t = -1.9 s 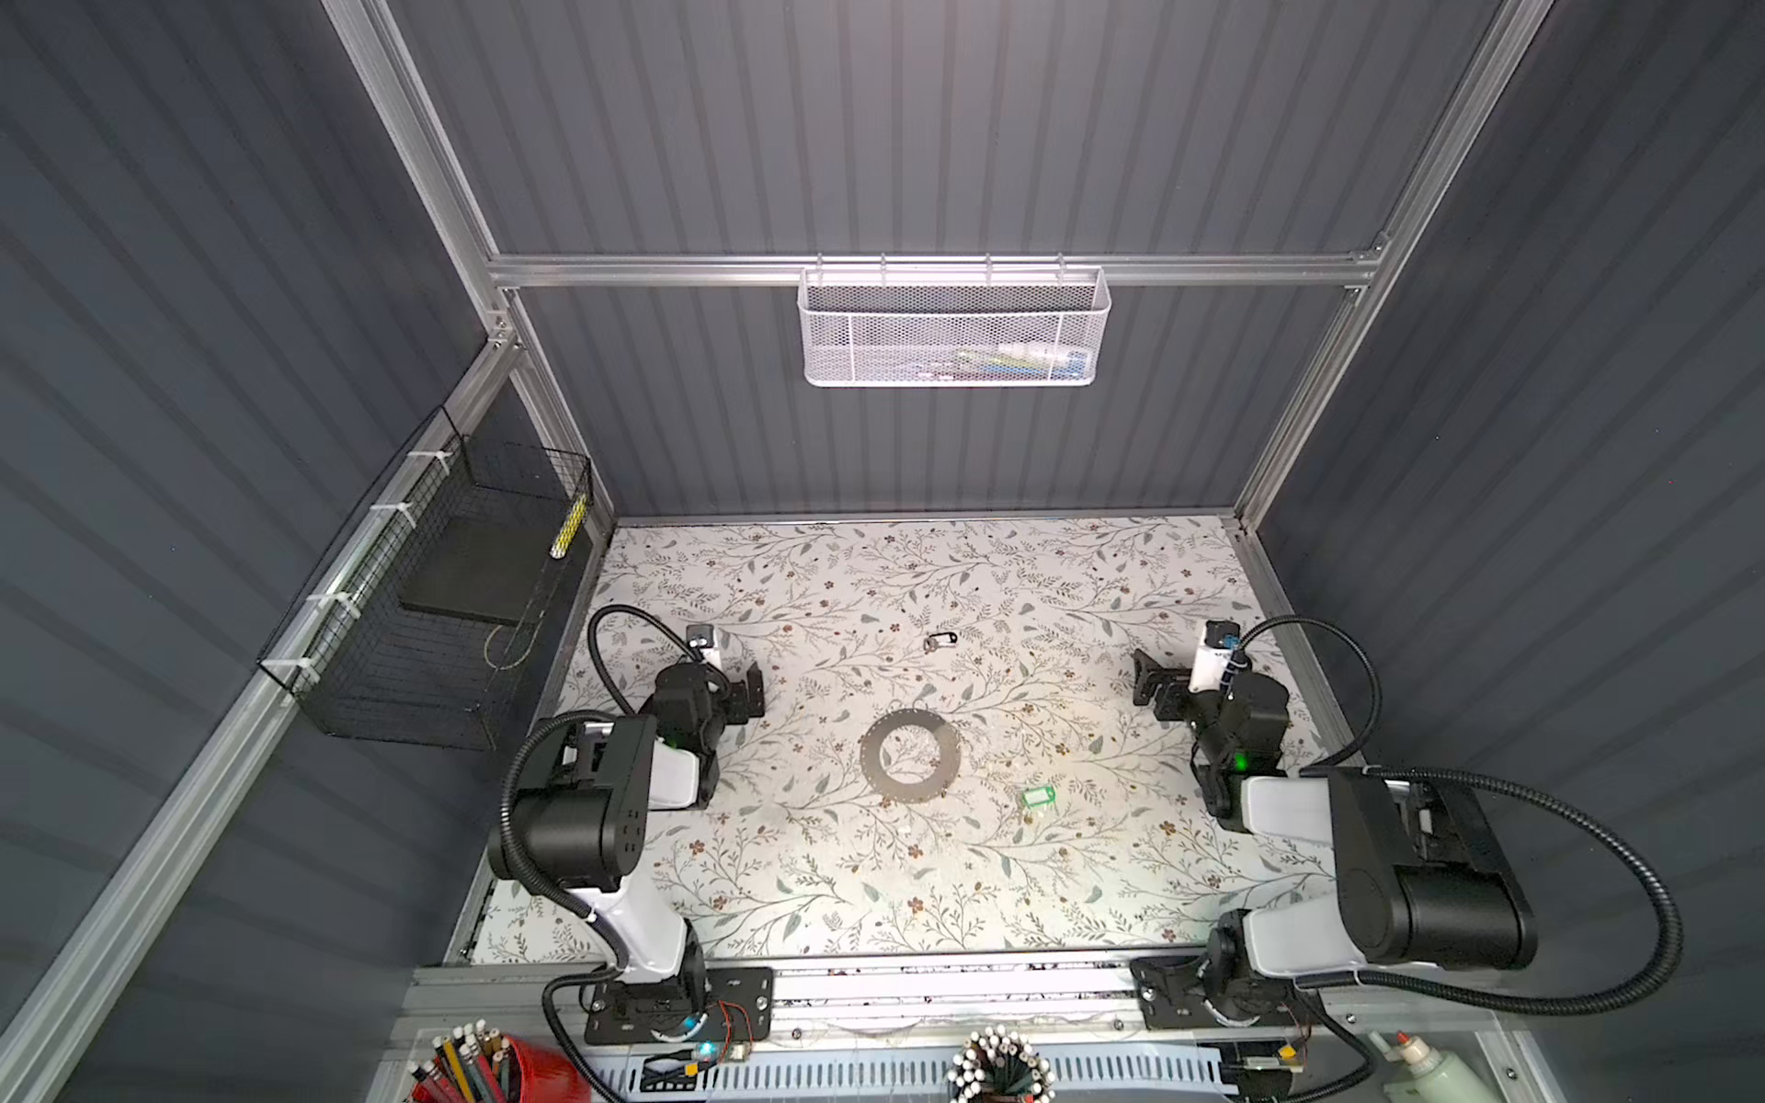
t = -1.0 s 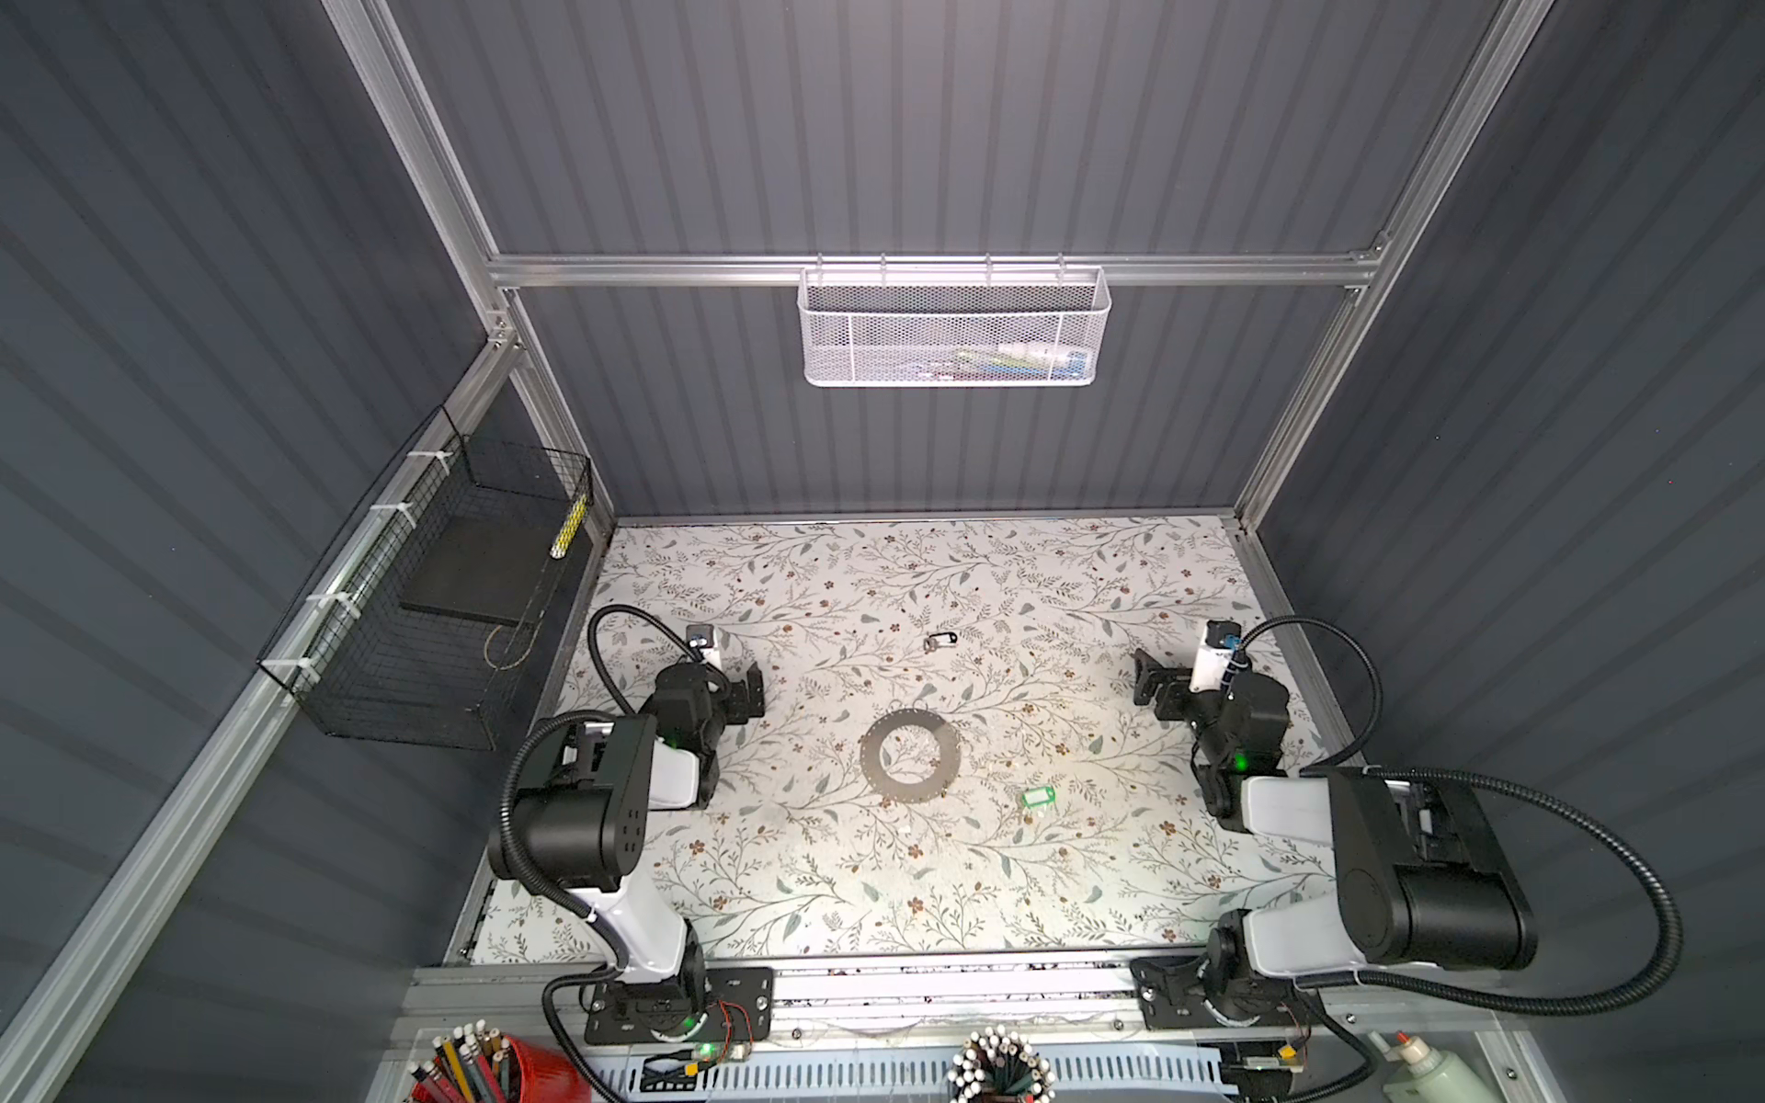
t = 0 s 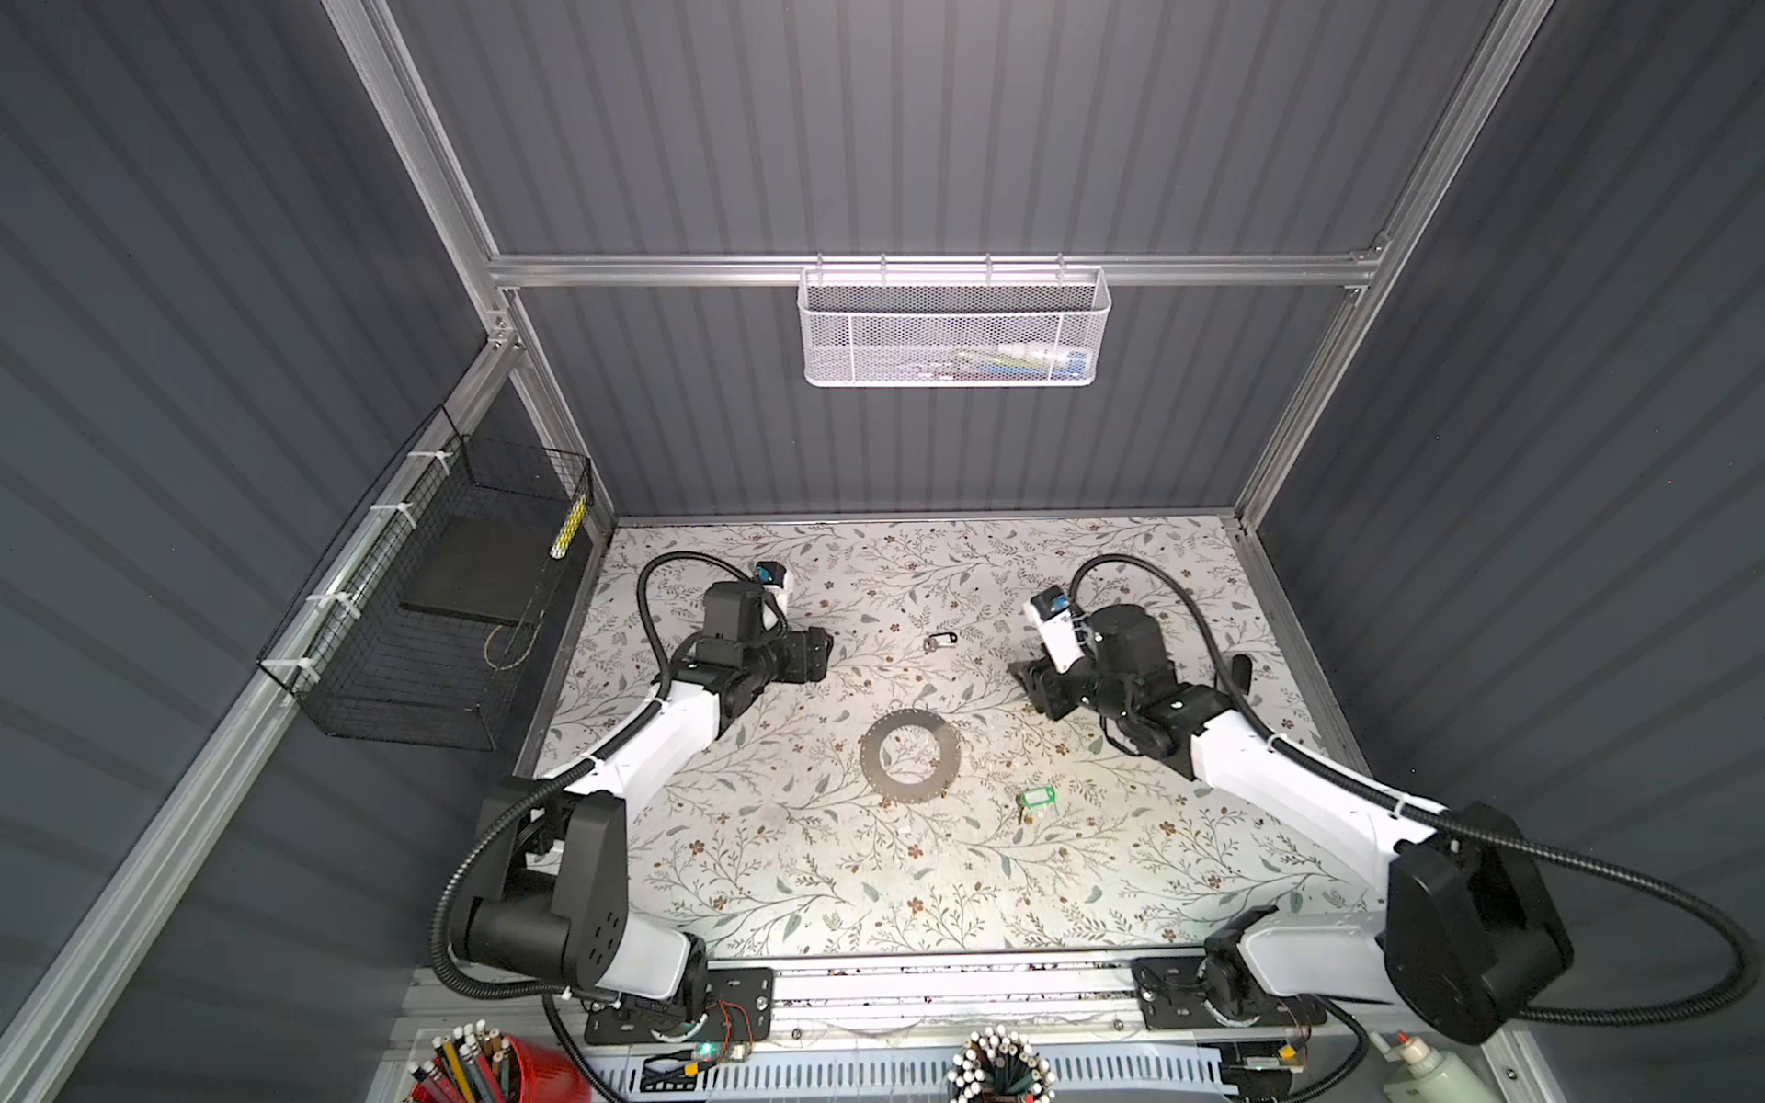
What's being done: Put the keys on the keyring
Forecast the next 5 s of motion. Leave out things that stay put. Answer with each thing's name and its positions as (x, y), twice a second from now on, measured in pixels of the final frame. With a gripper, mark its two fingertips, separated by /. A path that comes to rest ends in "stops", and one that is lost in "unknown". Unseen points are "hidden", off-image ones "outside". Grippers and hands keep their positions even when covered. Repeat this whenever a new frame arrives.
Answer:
robot's left gripper: (778, 638)/(828, 640) (797, 654)/(844, 656) (796, 654)/(844, 656) (794, 647)/(841, 650) (794, 647)/(842, 650) (792, 647)/(841, 650) (792, 647)/(840, 650) (793, 647)/(842, 650) (797, 659)/(846, 664) (810, 638)/(849, 652) (873, 712)/(887, 736)
robot's right gripper: (1014, 665)/(1044, 647) (976, 743)/(986, 727) (974, 757)/(982, 744) (971, 753)/(978, 742) (970, 753)/(976, 744) (972, 756)/(977, 749) (968, 750)/(974, 743) (968, 747)/(971, 745) (973, 720)/(973, 720) (959, 709)/(959, 709) (932, 716)/(933, 716)

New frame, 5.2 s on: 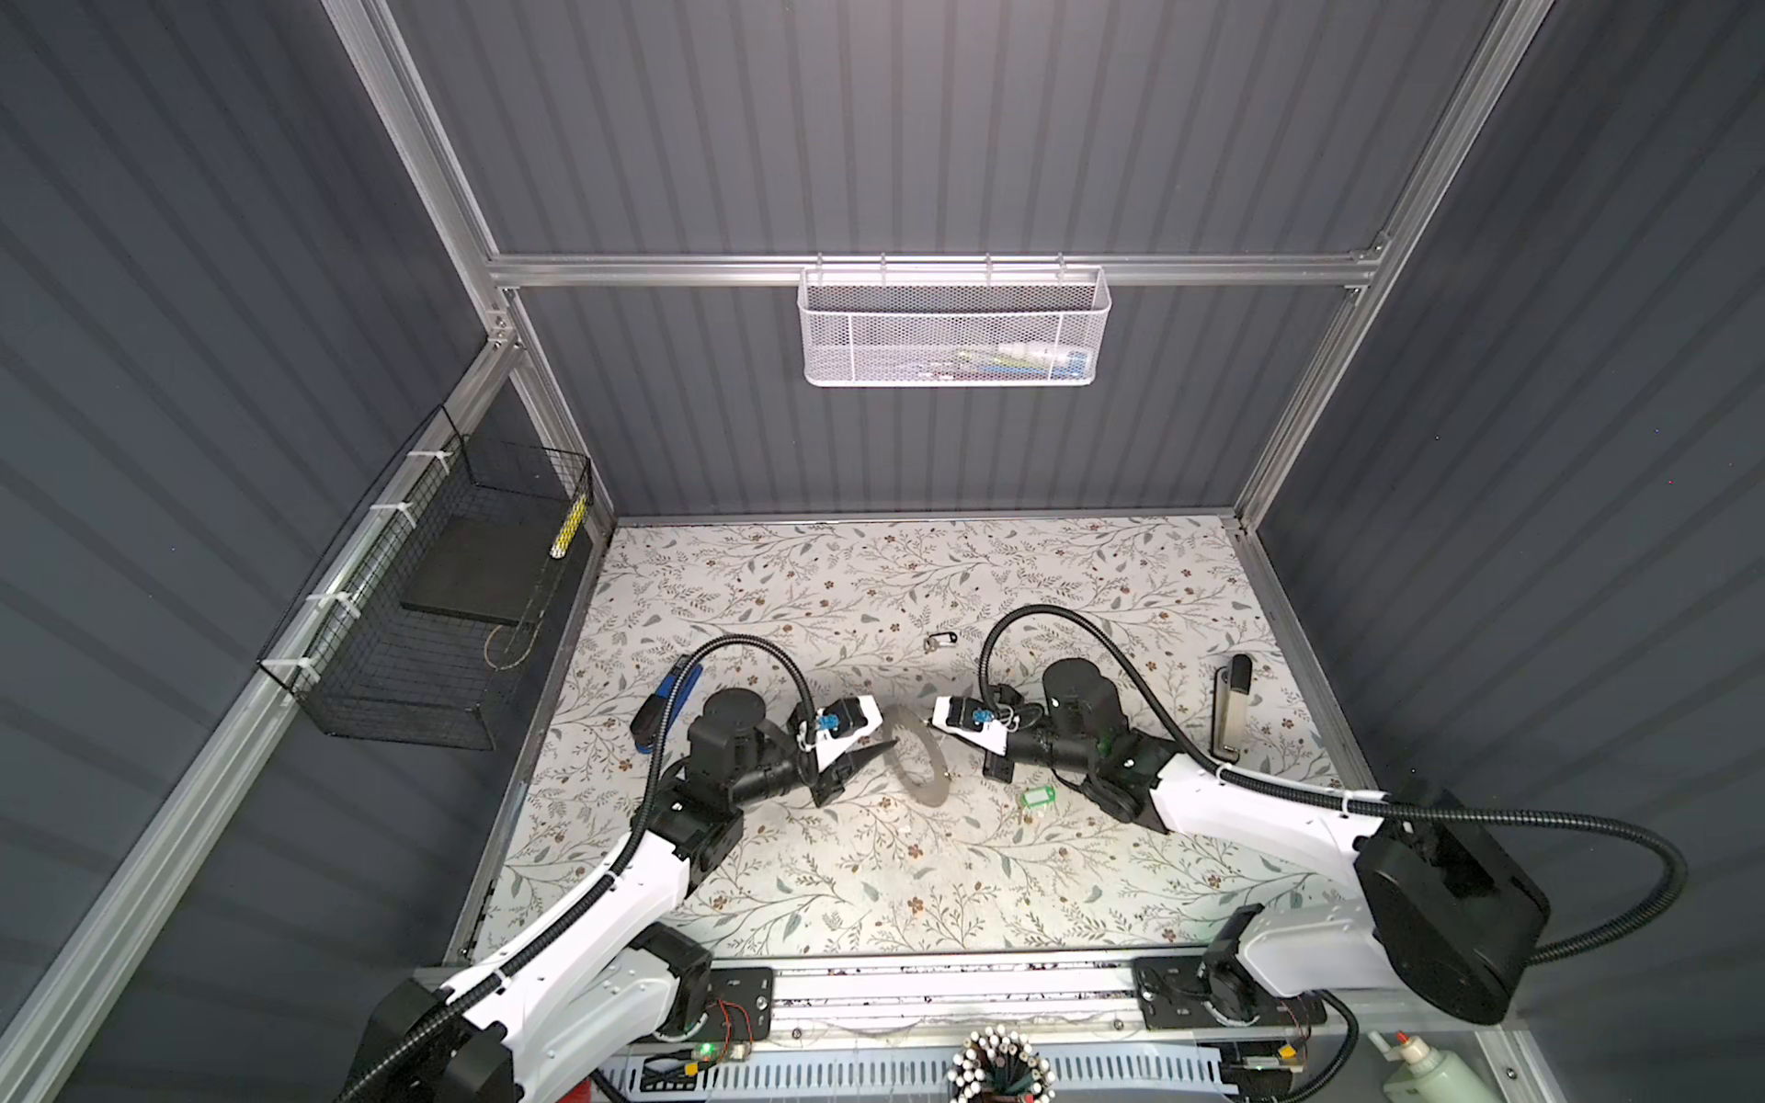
robot's left gripper: (884, 718)/(894, 742) (907, 732)/(913, 750) (902, 728)/(909, 743) (908, 735)/(912, 746) (919, 749)/(919, 749) (925, 738)/(926, 738) (938, 727)/(939, 727) (946, 727)/(946, 727) (945, 722)/(945, 723) (943, 707)/(950, 737) (923, 700)/(926, 728)
robot's right gripper: (930, 724)/(930, 724) (925, 726)/(925, 726) (923, 734)/(923, 733) (922, 746)/(922, 745) (923, 746)/(924, 736) (962, 734)/(969, 711) (958, 749)/(964, 727) (945, 743)/(949, 727) stops

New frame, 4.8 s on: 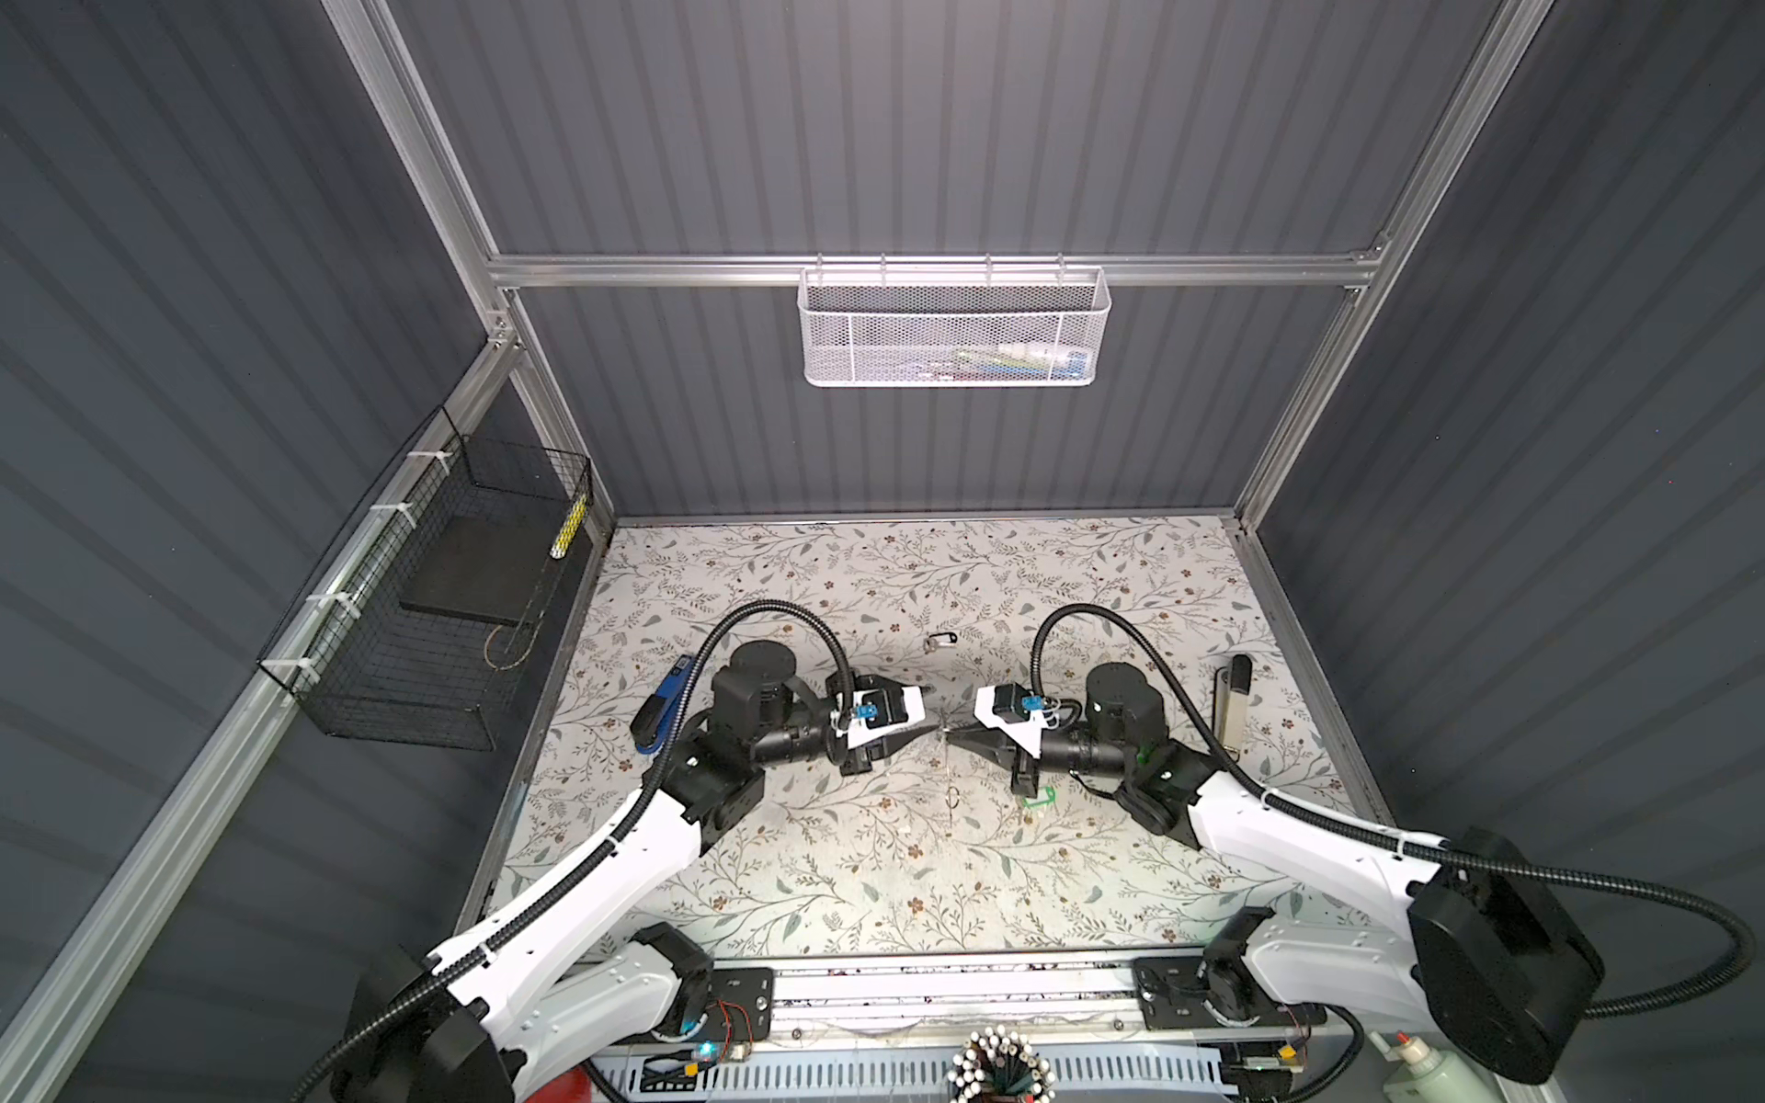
robot's left gripper: (927, 690)/(934, 724) (927, 714)/(928, 741) (934, 724)/(934, 744) (933, 727)/(933, 735) (939, 723)/(939, 723) (949, 706)/(949, 707) (958, 703)/(958, 704) (958, 714)/(958, 714) (960, 719)/(961, 720) (954, 699)/(956, 736) (941, 706)/(942, 736)
robot's right gripper: (948, 738)/(948, 738) (946, 742)/(946, 742) (939, 741)/(939, 741) (937, 739)/(937, 739) (953, 747)/(958, 714) (986, 738)/(992, 708) (980, 732)/(983, 708) (971, 735)/(973, 717) (966, 729)/(967, 718) (966, 726)/(966, 725) (972, 738)/(972, 738)

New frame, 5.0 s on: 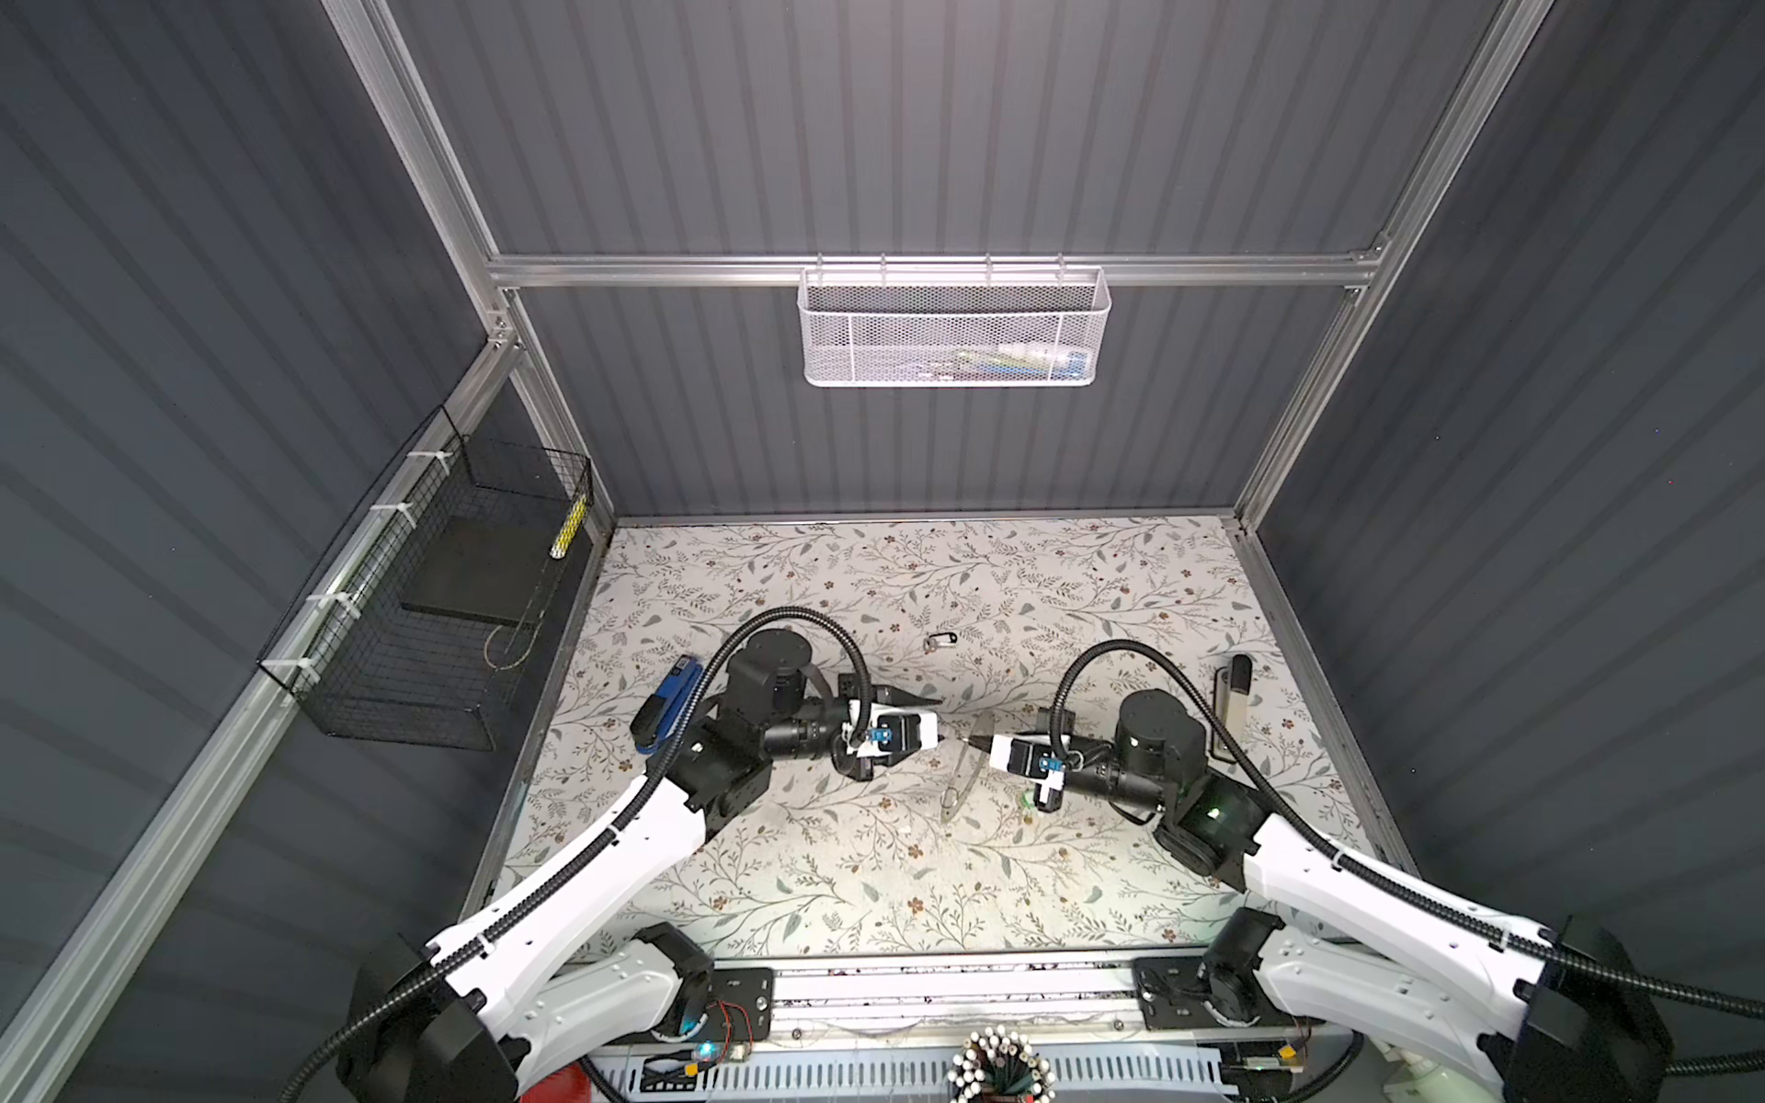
large flat metal keyring: (962, 775) (962, 775) (962, 772) (966, 760) (970, 737) (973, 732) (971, 729) (983, 738) stops
robot's left gripper: (940, 704)/(942, 735) (950, 724)/(949, 751) (959, 728)/(959, 746) (965, 733)/(965, 733) (976, 699)/(976, 700) (982, 685)/(982, 686) (986, 686)/(986, 686) (987, 692)/(987, 693) (988, 697)/(988, 697) (987, 699)/(987, 699) (977, 671)/(979, 694)
robot's right gripper: (972, 739)/(972, 739) (967, 737)/(967, 737) (965, 738)/(965, 738) (968, 743)/(973, 719) (1010, 735)/(1022, 705) (989, 727)/(998, 699) (986, 721)/(992, 700) (993, 708)/(998, 692) (991, 707)/(993, 698) stops

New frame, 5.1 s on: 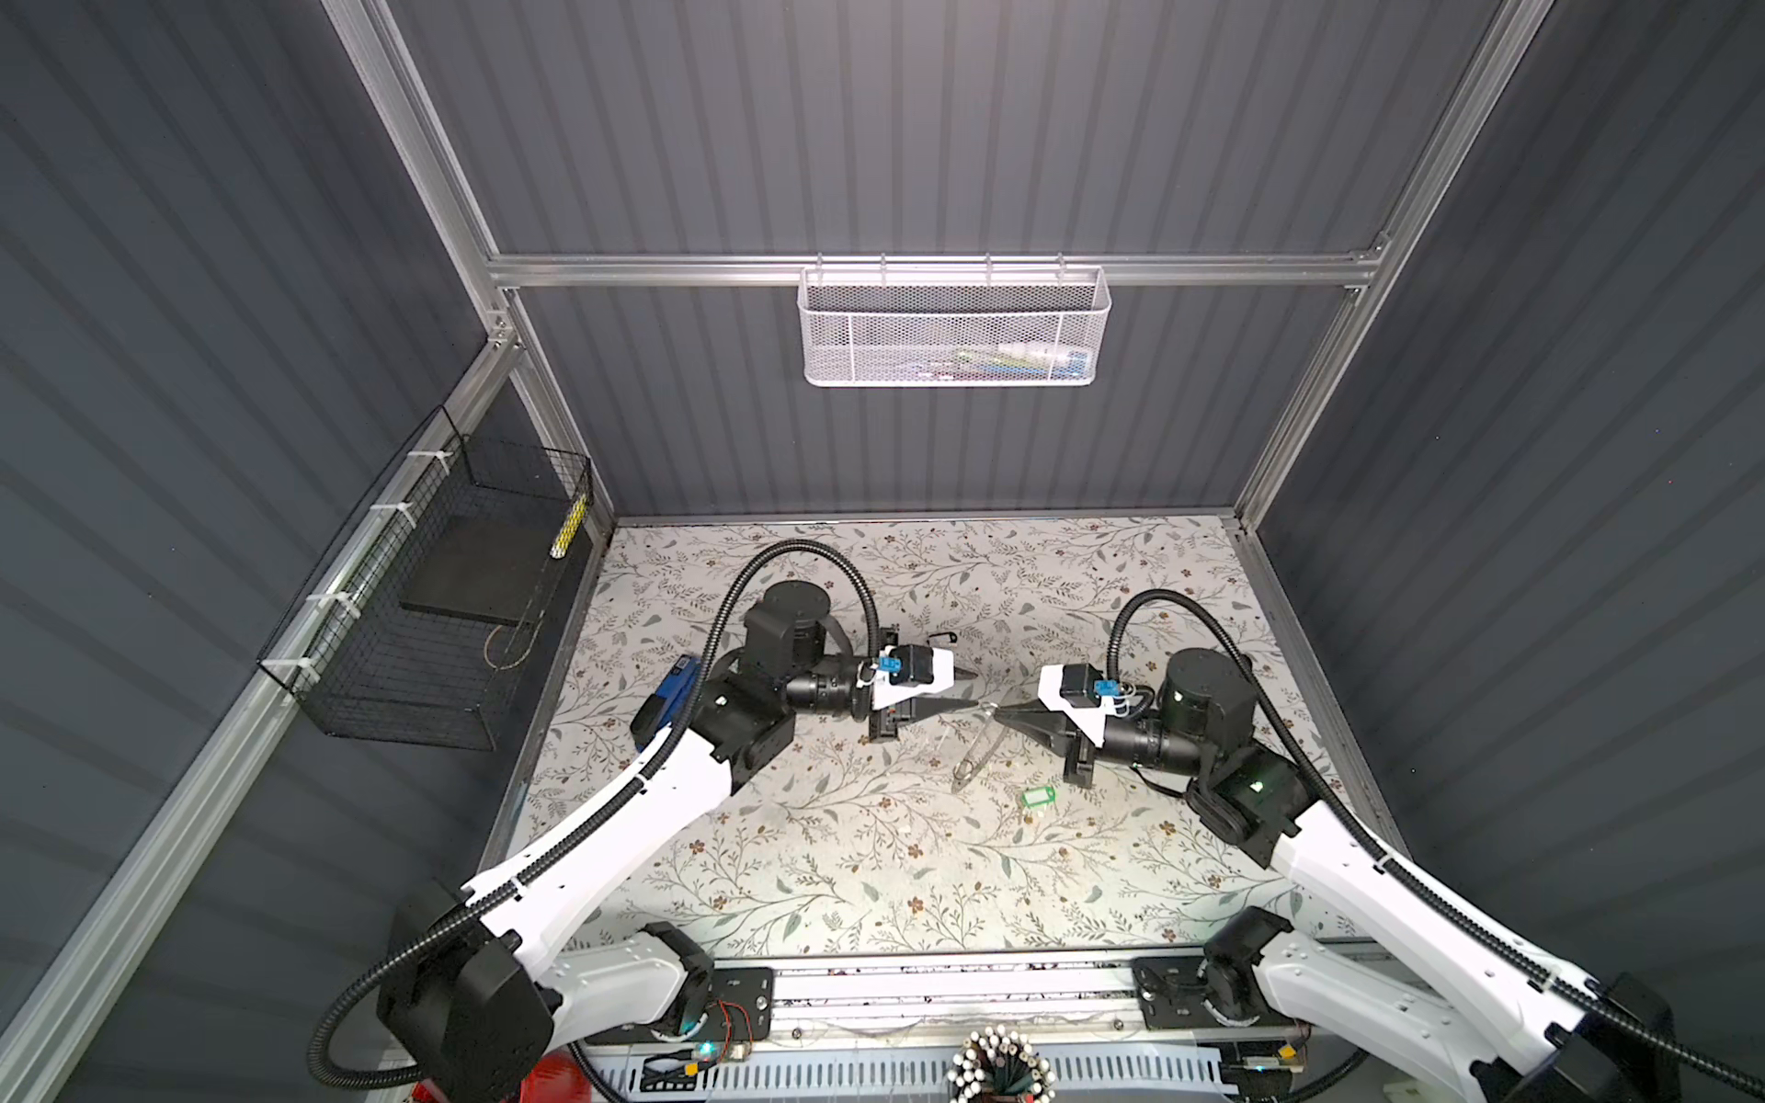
large flat metal keyring: (979, 750) (976, 764) (979, 764) (979, 764) (974, 758) (960, 733) (974, 737) (974, 741) (953, 736) (933, 732) (929, 732)
robot's left gripper: (974, 677)/(975, 700) (977, 709)/(975, 732) (989, 717)/(987, 739) (988, 724)/(985, 735) (987, 729)/(987, 730) (986, 695)/(986, 696) (994, 703)/(994, 703) (990, 711)/(990, 711) (973, 711)/(973, 712) (928, 697)/(928, 697) (922, 690)/(922, 691)
robot's right gripper: (996, 714)/(997, 714) (994, 729)/(994, 729) (990, 734)/(990, 733) (988, 735)/(989, 734) (991, 745)/(995, 718) (1012, 753)/(1022, 716) (1010, 749)/(1018, 716) (1011, 748)/(1021, 714) (1021, 745)/(1036, 715) (1044, 774)/(1055, 746) (1056, 806)/(1054, 784)

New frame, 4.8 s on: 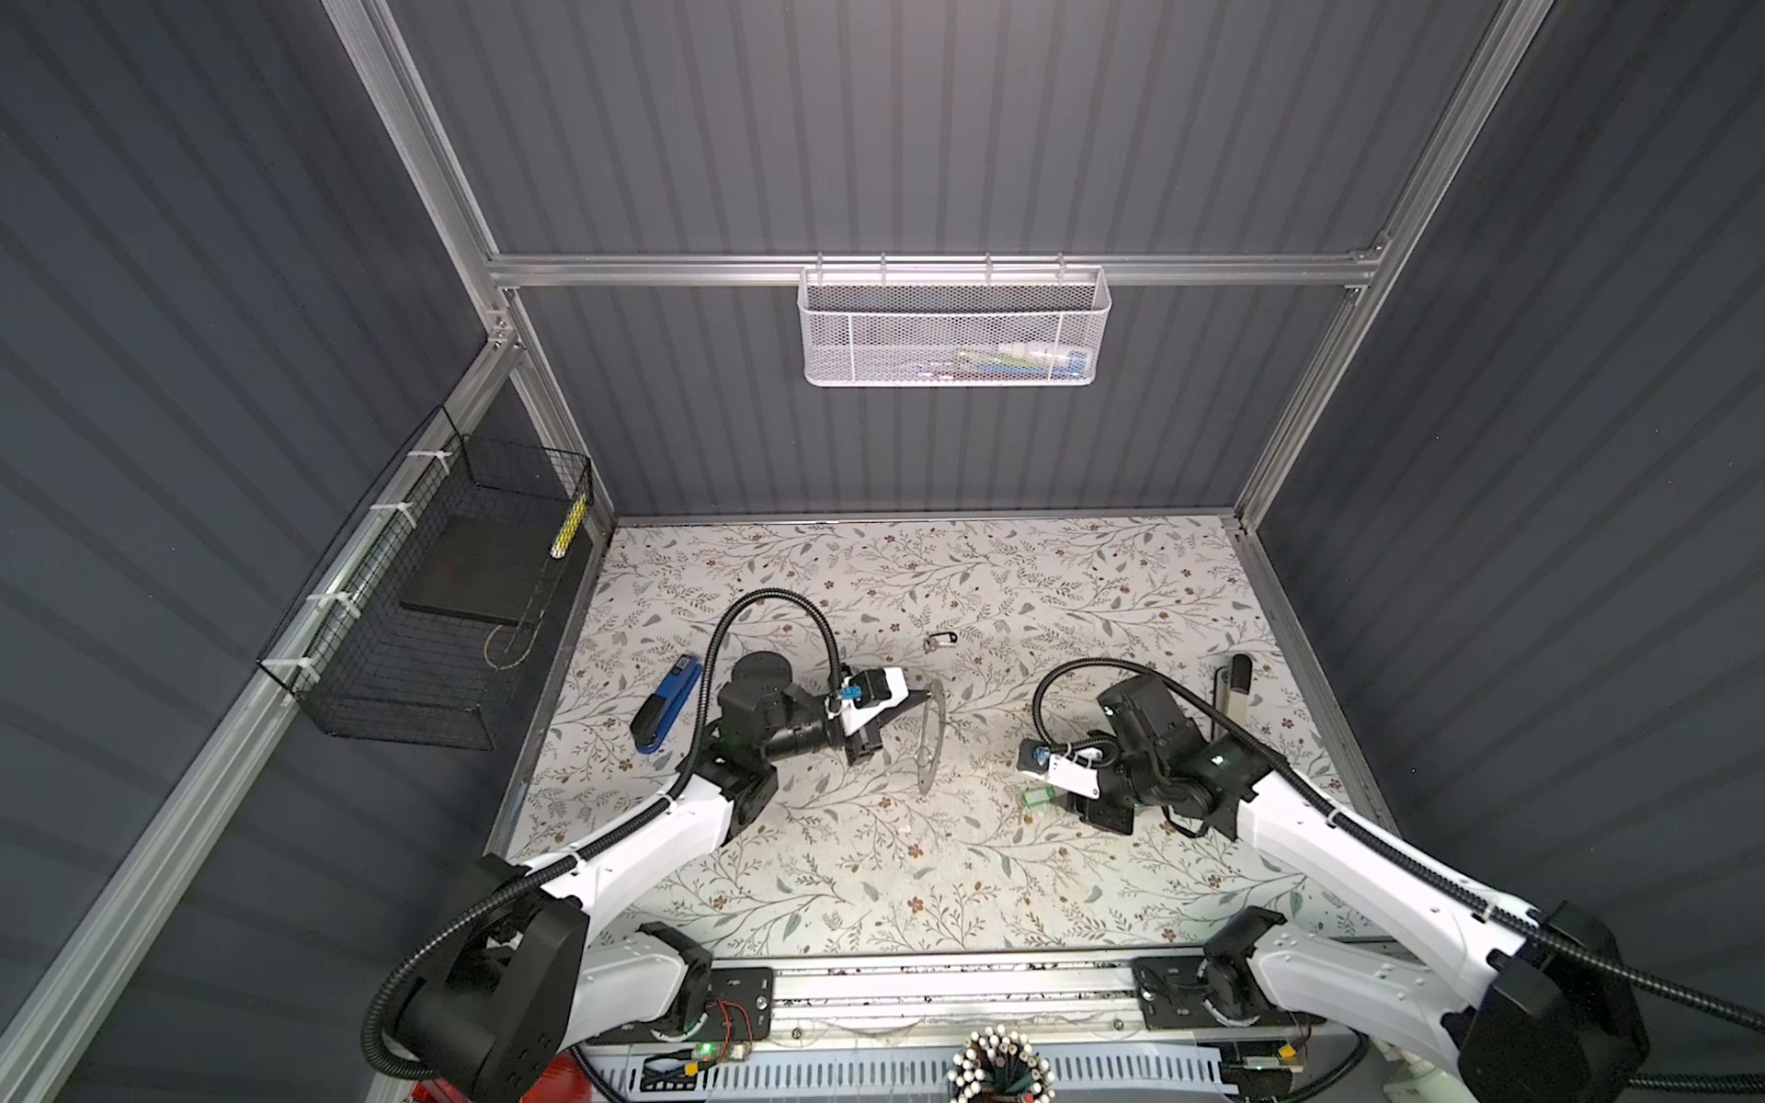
key with green tag: (1034, 800) (1034, 800) (1034, 800) (1034, 800) (1034, 800) (1025, 800) (1016, 800) (1011, 792) (1009, 780) (987, 733) (971, 731)
robot's left gripper: (926, 694)/(927, 695) (920, 687)/(920, 688) (920, 690)/(921, 690) (922, 692)/(922, 692) (923, 694)/(923, 694) (923, 695)/(923, 695) (924, 696)/(924, 697) (926, 697)/(926, 698) (933, 703)/(933, 704) (949, 712)/(950, 713) (961, 708)/(962, 709)
robot's right gripper: (1056, 802)/(1059, 775) (1040, 788)/(1036, 772) (1033, 789)/(1027, 774) (1033, 794)/(1029, 783) (1033, 795)/(1029, 784) (1031, 795)/(1028, 788) (1033, 790)/(1033, 789) (1036, 791)/(1036, 790) (1021, 777)/(1021, 777) (1003, 723)/(1003, 722) (976, 722)/(976, 722)

